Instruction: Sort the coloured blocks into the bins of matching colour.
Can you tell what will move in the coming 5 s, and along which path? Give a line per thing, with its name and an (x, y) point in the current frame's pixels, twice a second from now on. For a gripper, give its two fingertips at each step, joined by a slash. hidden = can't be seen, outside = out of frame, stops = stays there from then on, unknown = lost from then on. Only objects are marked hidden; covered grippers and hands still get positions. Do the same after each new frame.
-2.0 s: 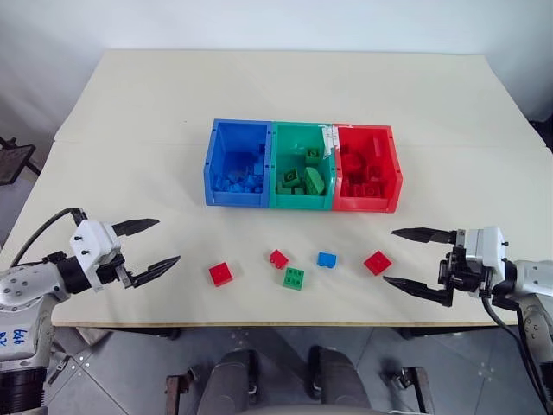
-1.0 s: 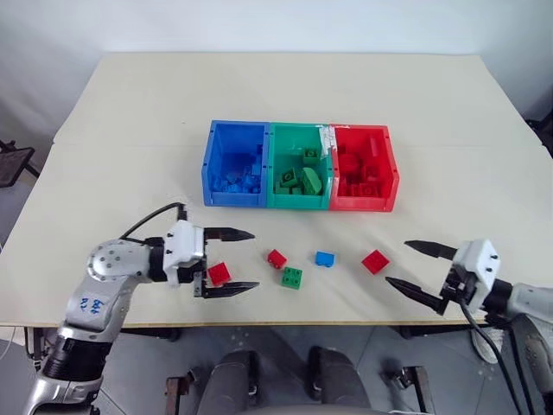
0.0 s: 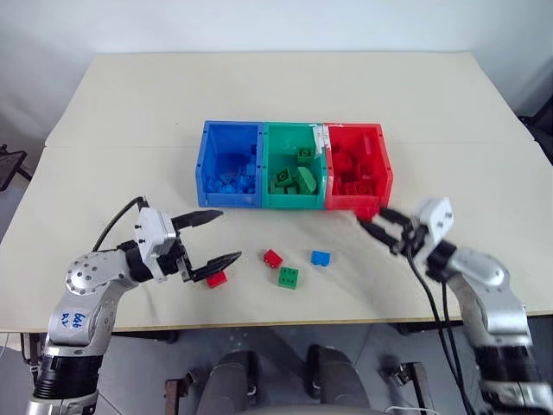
red wedge block: (366, 208) (371, 153) (366, 155) (362, 154) (364, 155) (359, 154) (352, 152) (354, 151) hidden (355, 152) (354, 152)
blue brick: (321, 258) (324, 261) (324, 260) (321, 258) (323, 260) (307, 235) (264, 177) (228, 154) (218, 155) stops
red cube: (215, 276) (217, 277) (218, 276) (215, 276) (216, 278) (212, 280) (206, 283) (208, 282) (210, 280) stops
left gripper: (224, 213)/(242, 252) (220, 206)/(241, 245) (231, 215)/(245, 257) (244, 223)/(252, 268) (230, 229)/(242, 274) (209, 229)/(228, 269) (176, 228)/(204, 259) (178, 228)/(205, 261) (206, 221)/(226, 260) (224, 221)/(237, 264) (215, 239)/(229, 281)
right gripper: (376, 209)/(357, 219) (387, 157)/(363, 179) (418, 205)/(394, 242) (423, 244)/(407, 283) (350, 241)/(344, 274) (306, 224)/(302, 244) (268, 171)/(259, 187) (259, 149)/(248, 174) (338, 190)/(324, 229) (387, 241)/(377, 283) (325, 249)/(324, 293)

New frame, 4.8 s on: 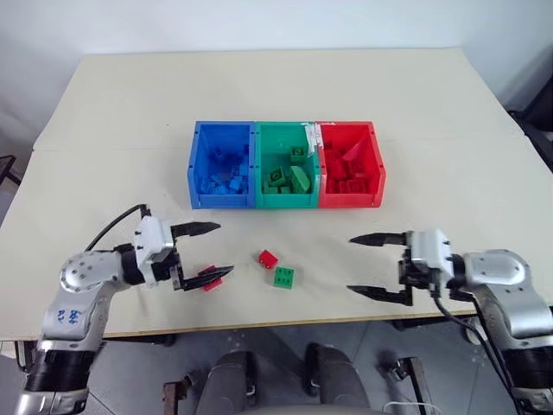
green square brick: (283, 278) (285, 278) (289, 227) (299, 170) (278, 185) (266, 185) (271, 184) (273, 184) (275, 184) hidden hidden
small red brick: (268, 259) (270, 259) (266, 259) (264, 259) (266, 260) (264, 260) (269, 259) (270, 262) (271, 265) (307, 224) (350, 166)
left gripper: (221, 226)/(234, 267) (206, 259)/(220, 303) (210, 247)/(228, 287) (214, 231)/(236, 268) (215, 225)/(238, 262) (197, 235)/(216, 271) (179, 232)/(196, 270) (218, 243)/(226, 272) (257, 254)/(256, 273) (306, 217)/(306, 234) (348, 161)/(352, 176)
right gripper: (349, 240)/(347, 286) (289, 261)/(290, 303) (296, 216)/(289, 244) (308, 163)/(293, 180) (310, 137)/(289, 172) (374, 223)/(367, 266) (375, 242)/(374, 288) (376, 246)/(374, 293) (376, 251)/(373, 298) (391, 242)/(382, 286) (439, 219)/(410, 253)

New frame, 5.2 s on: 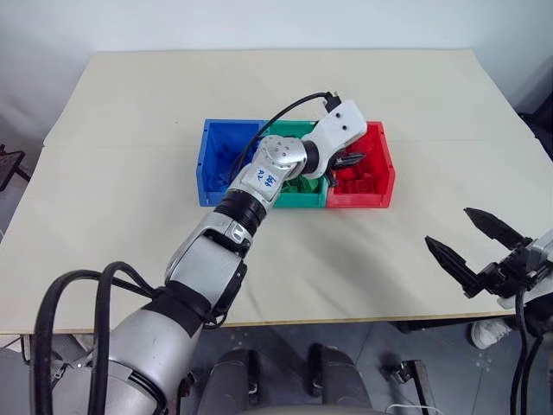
small red brick: (364, 145) (352, 163) (349, 167) (352, 167) (350, 167) (352, 167) (355, 168) hidden hidden (348, 166) (352, 167)
red cube: hidden (212, 278) (212, 277) (214, 276) (212, 278) (217, 268) (240, 216) (348, 166) (373, 160) (346, 165) (339, 169)
left gripper: (361, 142)/(365, 156) (315, 148)/(323, 180) (205, 195)/(224, 231) (146, 245)/(168, 279) (201, 261)/(213, 299) (213, 255)/(223, 280) (237, 208)/(247, 229) (342, 156)/(353, 179) (349, 154)/(359, 184) (295, 168)/(304, 206) (214, 204)/(228, 244)
right gripper: (464, 208)/(425, 237) (421, 201)/(391, 236) (373, 211)/(359, 255) (354, 222)/(352, 269) (356, 239)/(356, 287) (360, 241)/(361, 290) (371, 221)/(362, 265) (416, 223)/(389, 258) (420, 224)/(388, 259) (403, 218)/(376, 255) (384, 216)/(366, 256)

